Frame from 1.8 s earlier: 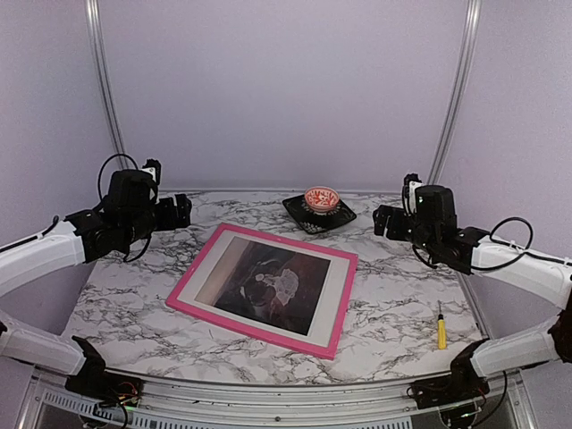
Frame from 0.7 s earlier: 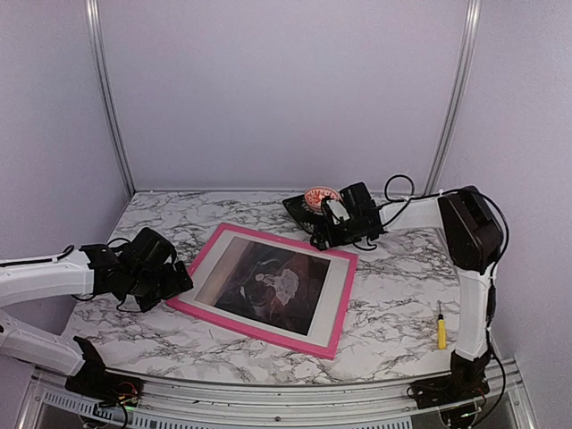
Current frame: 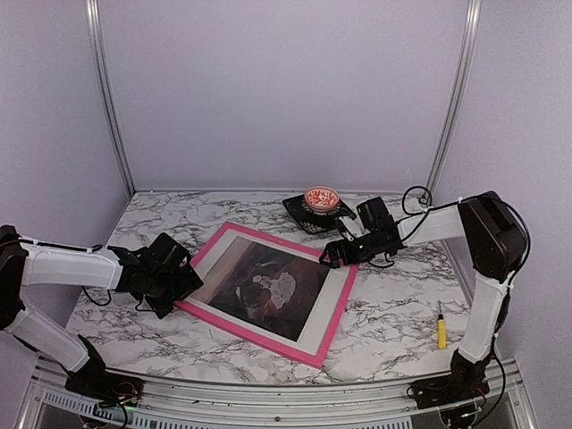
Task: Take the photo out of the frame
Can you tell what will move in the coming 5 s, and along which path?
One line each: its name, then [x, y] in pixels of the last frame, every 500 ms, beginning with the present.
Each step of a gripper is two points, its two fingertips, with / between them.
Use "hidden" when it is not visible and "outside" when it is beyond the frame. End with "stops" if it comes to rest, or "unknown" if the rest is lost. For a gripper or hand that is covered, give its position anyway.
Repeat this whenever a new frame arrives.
pink picture frame: [265, 286] [255, 289] [251, 290] [251, 288] [252, 283] [253, 281] [254, 280] [251, 274] [242, 255] [205, 234] [177, 240]
robot's left gripper: [172, 306]/[199, 285] [165, 270]/[192, 255] [181, 268]/[215, 266] [232, 287]/[269, 306] [283, 322]/[308, 354] [294, 312]/[309, 342] [293, 306]/[301, 324] [293, 310]/[295, 315] [281, 285]/[286, 290] [195, 241]/[206, 241] [145, 282]/[148, 277]
robot's right gripper: [319, 262]/[343, 258] [300, 291]/[325, 289] [315, 293]/[333, 289] [321, 291]/[328, 289] [320, 290]/[327, 288] [321, 289]/[327, 287] [321, 285]/[328, 283] [316, 281]/[328, 278] [306, 216]/[338, 218] [315, 216]/[344, 219] [305, 243]/[332, 244]

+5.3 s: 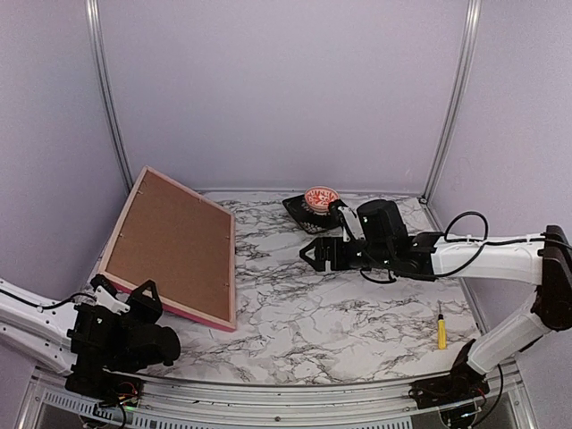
pink picture frame: [176, 248] [211, 265] stops
yellow screwdriver: [441, 328] [441, 328] [441, 328] [441, 328] [441, 328] [436, 327] [398, 320] hidden hidden [266, 243] [241, 249]
robot's left gripper: [150, 290]/[153, 286] [173, 325]/[182, 311] [170, 342]/[189, 314] [151, 276]/[183, 259] [163, 261]/[194, 252] [165, 257]/[194, 248] [169, 258]/[198, 249] [175, 262]/[204, 251] [197, 259]/[220, 242] [218, 245]/[233, 226] [238, 250]/[246, 241]
robot's right gripper: [301, 253]/[328, 252] [290, 274]/[317, 271] [292, 268]/[320, 266] [357, 267]/[390, 274] [423, 298]/[453, 316] [423, 312]/[441, 324] [389, 315]/[403, 318] [382, 329]/[392, 332] [351, 288]/[356, 288] [262, 256]/[266, 253] [250, 264]/[254, 261]

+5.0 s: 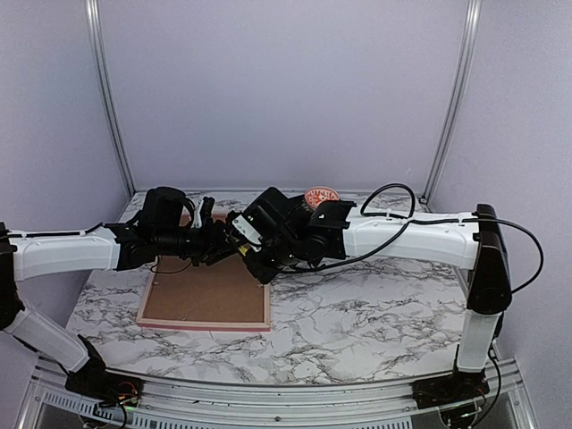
pink picture frame: [211, 269] [211, 269] [211, 269] [211, 269] [211, 269] [211, 269] [211, 269] [211, 269] [211, 269] [221, 268] [233, 266]
yellow screwdriver: [241, 249] [238, 236] [233, 210] [232, 191] [237, 192] [238, 193] [246, 184] [269, 211] [284, 226] [289, 229] [303, 254]
robot's left gripper: [238, 249]/[246, 241] [242, 241]/[244, 238] [227, 202]/[227, 198] [228, 188]/[227, 184] [230, 188]/[229, 184] [230, 188]/[230, 185] [217, 206]/[216, 182] [142, 246]/[163, 224] [129, 296]/[152, 275] [157, 303]/[176, 281] [165, 293]/[188, 271]
robot's right gripper: [250, 265]/[254, 261] [246, 266]/[260, 256] [246, 211]/[271, 215] [237, 185]/[246, 193] [233, 187]/[239, 193] [234, 193]/[237, 195] [244, 190]/[248, 192] [267, 209]/[273, 209] [281, 226]/[286, 226] [287, 230]/[292, 229] [300, 253]/[305, 252]

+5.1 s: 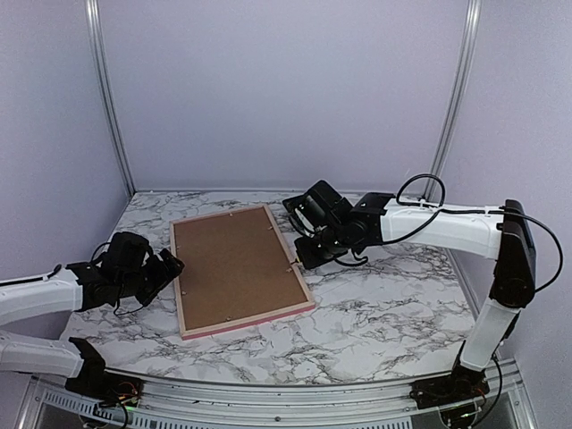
yellow screwdriver: [305, 256] hidden hidden hidden hidden hidden hidden hidden hidden [257, 264] [259, 290]
robot's left gripper: [159, 287]/[182, 265] [172, 280]/[191, 259] [180, 292]/[198, 270] [175, 291]/[194, 270] [168, 299]/[188, 279] [166, 298]/[187, 277] [165, 297]/[186, 277] [164, 292]/[185, 272] stops
robot's right gripper: [302, 258]/[307, 256] [300, 273]/[306, 272] [303, 273]/[308, 271] [297, 267]/[302, 265] [290, 260]/[295, 258] [286, 240]/[291, 239] [280, 228]/[284, 226] [274, 225]/[279, 223] [274, 222]/[279, 220] [261, 263]/[264, 260] [262, 294]/[265, 291]

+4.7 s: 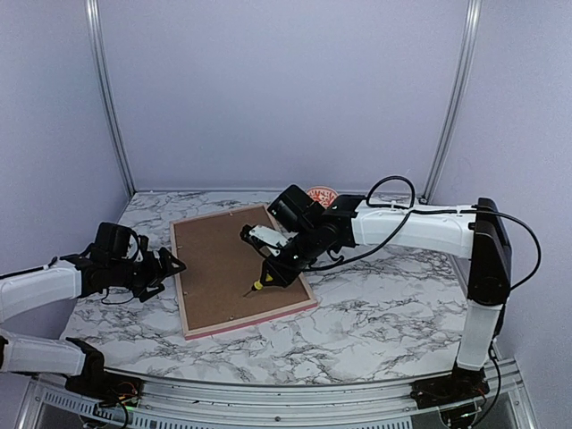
yellow screwdriver: [260, 283] [259, 294] [258, 302] [257, 301] [255, 296] [257, 291] [252, 301] [244, 303] [240, 301] [231, 290] [215, 288]
robot's left gripper: [164, 287]/[184, 267] [163, 290]/[184, 270] [163, 293]/[184, 272] [163, 294]/[184, 273] [164, 294]/[184, 274] [164, 295]/[184, 274] [166, 295]/[186, 275] [179, 302]/[199, 282] [186, 302]/[205, 282] [161, 283]/[182, 261] [166, 291]/[186, 269]
robot's right gripper: [263, 282]/[266, 279] [262, 298]/[265, 295] [260, 302]/[263, 298] [260, 300]/[263, 297] [257, 298]/[259, 294] [259, 291]/[262, 287] [256, 303]/[258, 299] [245, 305]/[248, 301] [245, 299]/[248, 296] [234, 289]/[237, 286] [216, 291]/[219, 288]

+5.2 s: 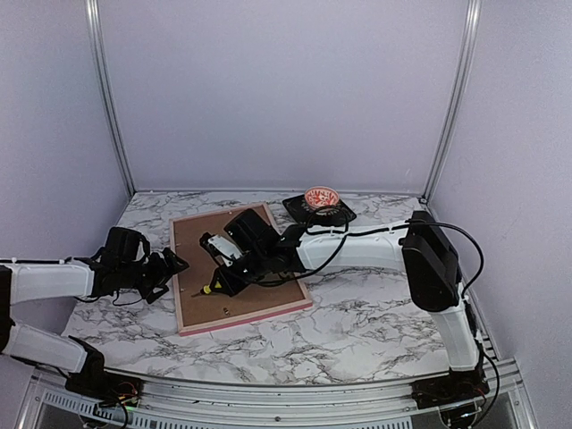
pink picture frame: [232, 265] [232, 264] [232, 264] [231, 264] [231, 264] [231, 264] [232, 264] [237, 269] [243, 277] stops
yellow screwdriver: [210, 288] [202, 285] [199, 282] [200, 280] [208, 278] [215, 272] [218, 271] [224, 281] [236, 303] [237, 318] [231, 319]
robot's left gripper: [168, 288]/[187, 265] [169, 289]/[188, 266] [170, 288]/[188, 265] [169, 286]/[187, 263] [163, 267]/[179, 253] [166, 271]/[174, 266] [169, 273]/[177, 268] [175, 278]/[180, 275] [187, 301]/[201, 290] [180, 294]/[187, 287] [184, 295]/[187, 293]
robot's right gripper: [212, 289]/[216, 287] [203, 286]/[207, 284] [202, 282]/[206, 280] [203, 281]/[207, 280] [212, 283]/[216, 281] [218, 271]/[222, 269] [221, 272]/[225, 270] [223, 278]/[227, 276] [244, 310]/[248, 307] [238, 322]/[241, 318] [234, 321]/[238, 317]

